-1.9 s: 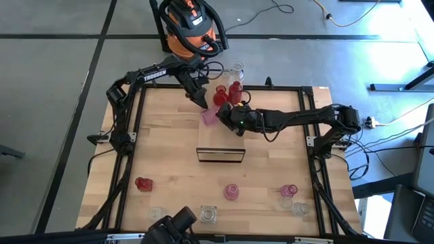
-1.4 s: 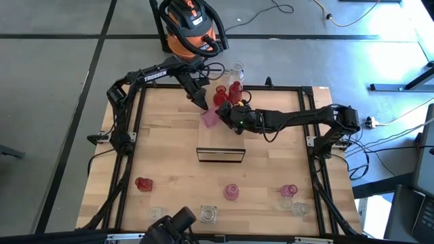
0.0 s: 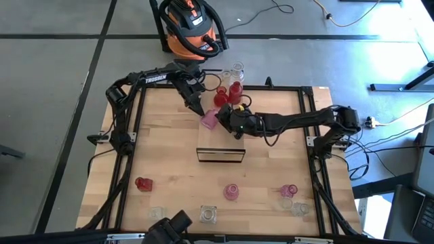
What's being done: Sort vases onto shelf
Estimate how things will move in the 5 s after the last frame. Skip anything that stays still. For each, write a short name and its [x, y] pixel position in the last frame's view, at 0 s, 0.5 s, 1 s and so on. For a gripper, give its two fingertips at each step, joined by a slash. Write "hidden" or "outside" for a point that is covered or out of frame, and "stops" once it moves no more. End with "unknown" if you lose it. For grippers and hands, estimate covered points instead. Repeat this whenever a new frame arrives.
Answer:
robot's right gripper: [215, 117]/[219, 122] [214, 118]/[217, 122] [216, 115]/[219, 120] [215, 116]/[218, 121] [213, 118]/[217, 123] [213, 115]/[217, 119] [213, 116]/[217, 121] [214, 115]/[218, 120] [213, 115]/[216, 118] [211, 113]/[213, 115] [210, 112]/[213, 114]

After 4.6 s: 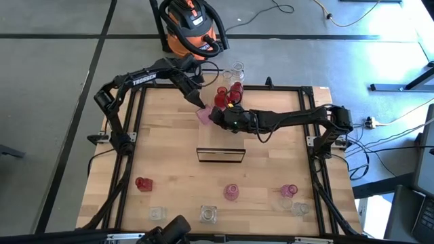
robot's right gripper: [209, 114]/[212, 116] [210, 112]/[213, 114] [211, 111]/[214, 112] [213, 105]/[216, 106] [212, 109]/[216, 110] [213, 112]/[216, 112] [212, 118]/[216, 118] [214, 118]/[217, 118] [214, 118]/[218, 117] [215, 111]/[219, 110] [215, 115]/[218, 114]

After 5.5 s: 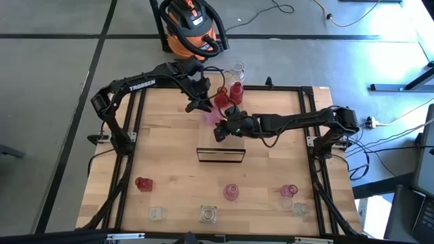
robot's left gripper: [213, 111]/[211, 114] [213, 110]/[211, 114] [213, 111]/[211, 115] [213, 110]/[211, 115] [212, 110]/[210, 115] [212, 110]/[210, 115] [212, 110]/[210, 114] [209, 107]/[208, 112] [214, 109]/[213, 114] [204, 98]/[204, 102] [213, 76]/[214, 80]
robot's right gripper: [216, 121]/[220, 119] [217, 119]/[220, 117] [218, 118]/[220, 117] [218, 118]/[220, 117] [214, 115]/[216, 113] [216, 117]/[218, 116] [219, 119]/[221, 118] [224, 122]/[226, 121] [228, 120]/[231, 119] [239, 110]/[242, 109] [239, 70]/[242, 69]

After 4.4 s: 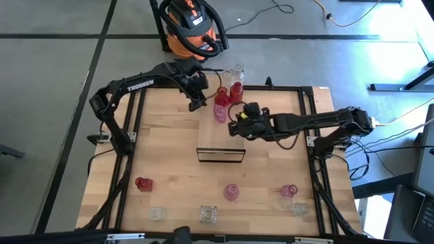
robot's left gripper: [206, 101]/[207, 106] [211, 83]/[212, 87] [218, 63]/[220, 65] [218, 66]/[221, 68] [223, 67]/[226, 69] [222, 68]/[225, 70] [222, 68]/[224, 70] [221, 67]/[224, 69] [221, 67]/[224, 69] stops
robot's right gripper: [237, 114]/[239, 113] [234, 81]/[236, 80] [238, 58]/[240, 57] [243, 62]/[246, 61] [238, 68]/[241, 67] [234, 73]/[236, 73] [232, 77]/[232, 77] [232, 80]/[232, 80] [229, 79]/[229, 79] [225, 76]/[225, 76] [225, 73]/[225, 73]

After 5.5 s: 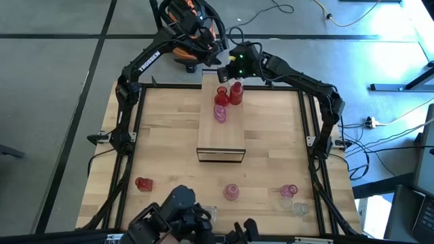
square red vase: [144, 184] [144, 184] [144, 184] [144, 184] [144, 184] [144, 184] [144, 184] [144, 184] [144, 183] [146, 186] [158, 167]
robot's left gripper: [218, 61]/[221, 63] [209, 52]/[212, 54] [180, 81]/[181, 84] [143, 141]/[143, 145] [136, 160]/[137, 163] [136, 169]/[138, 174] [138, 170]/[139, 175] [138, 170]/[139, 178] [138, 172]/[140, 179] [140, 180]/[140, 180] [151, 163]/[151, 163]
robot's right gripper: [222, 71]/[222, 71] [223, 66]/[223, 66] [253, 86]/[253, 86] [259, 115]/[259, 115] [254, 119]/[254, 119] [264, 120]/[264, 120] [267, 120]/[267, 120] stops

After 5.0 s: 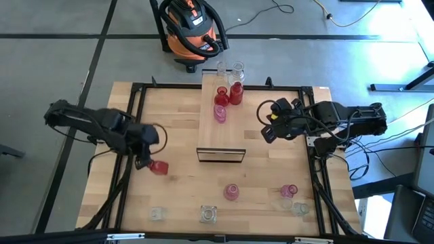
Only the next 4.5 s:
square red vase: [158, 167] [176, 137] [193, 104] [198, 97] [202, 97] [204, 97] [203, 99] [199, 101] [194, 105] [187, 110]
robot's left gripper: [151, 163]/[151, 163] [174, 130]/[174, 130] [189, 95]/[190, 95] [192, 93]/[192, 93] [197, 92]/[197, 92] [197, 92]/[197, 92] [198, 92]/[198, 93] [200, 90]/[201, 91] [201, 87]/[202, 88] [183, 91]/[184, 93]
robot's right gripper: [267, 117]/[267, 117] [271, 116]/[271, 116] [268, 110]/[268, 110] stops

